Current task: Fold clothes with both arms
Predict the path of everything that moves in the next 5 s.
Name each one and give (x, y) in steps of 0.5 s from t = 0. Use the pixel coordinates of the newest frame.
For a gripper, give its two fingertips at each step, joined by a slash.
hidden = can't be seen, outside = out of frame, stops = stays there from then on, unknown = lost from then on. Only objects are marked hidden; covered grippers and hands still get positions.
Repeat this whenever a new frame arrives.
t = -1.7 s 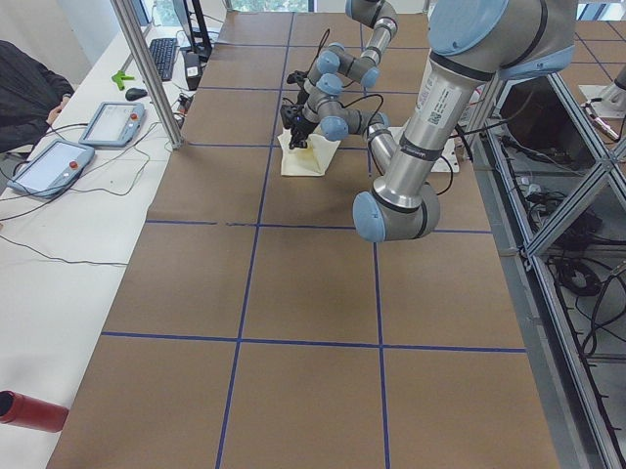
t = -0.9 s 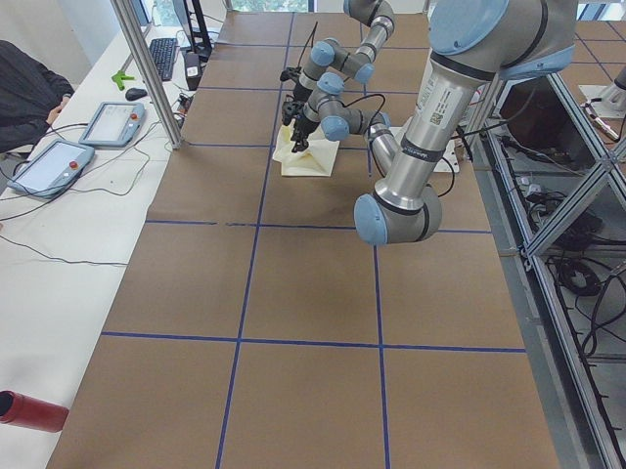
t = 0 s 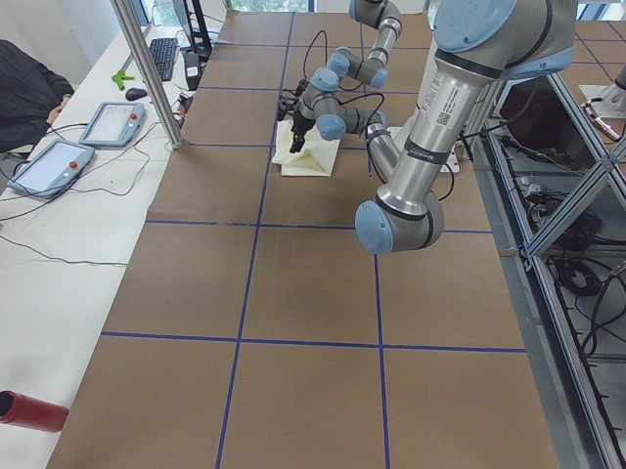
robot's left gripper: (291, 152)/(293, 133) (292, 152)/(294, 132) (294, 151)/(296, 132) (305, 158)/(307, 139) (311, 155)/(311, 146) (312, 155)/(312, 154) (317, 164)/(317, 163) (320, 170)/(321, 153) (331, 172)/(332, 151) (332, 166)/(333, 159) (333, 166)/(333, 165)
robot's right gripper: (301, 133)/(306, 122) (275, 124)/(282, 111) (258, 107)/(267, 96) stops

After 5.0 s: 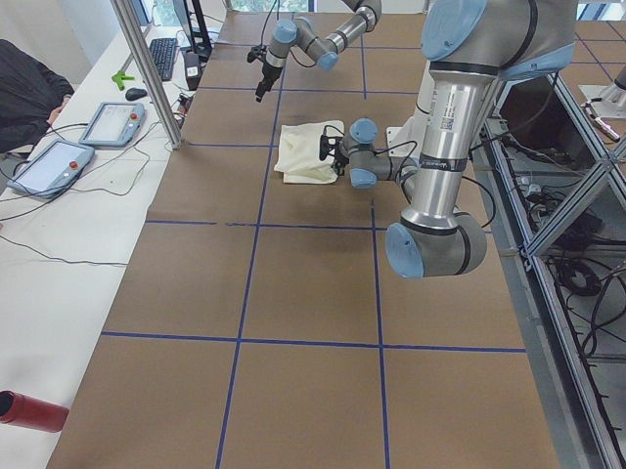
robot's left gripper: (333, 166)/(333, 165) (335, 166)/(336, 157) (336, 161)/(337, 139) (332, 169)/(332, 148) (331, 176)/(330, 155) (326, 167)/(325, 145) (310, 166)/(309, 144) (309, 170)/(308, 150) (310, 175)/(309, 155) (312, 173)/(312, 153) (308, 158)/(310, 138)

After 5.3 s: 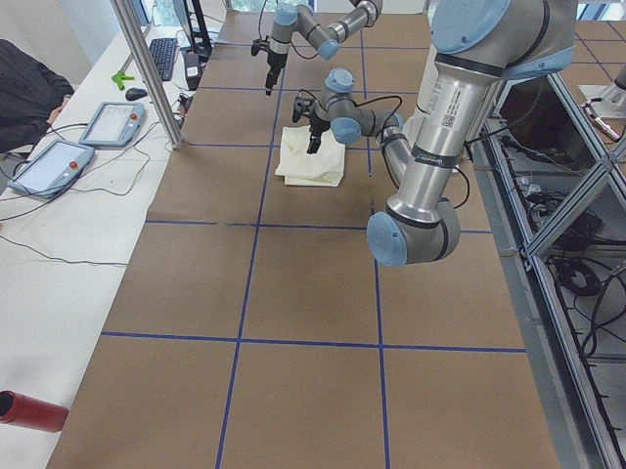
robot's left gripper: (308, 153)/(311, 133) (308, 149)/(313, 130) (298, 170)/(307, 152) (278, 218)/(294, 200) (279, 297)/(294, 269) (299, 355)/(313, 320) (307, 371)/(321, 334) (312, 368)/(322, 331) (310, 356)/(319, 320) (301, 350)/(312, 315) (299, 349)/(311, 314)
robot's right gripper: (268, 96)/(273, 86) (272, 70)/(273, 59) (287, 44)/(285, 34) (308, 21)/(305, 12) (318, 14)/(317, 6) (325, 14)/(324, 5) stops

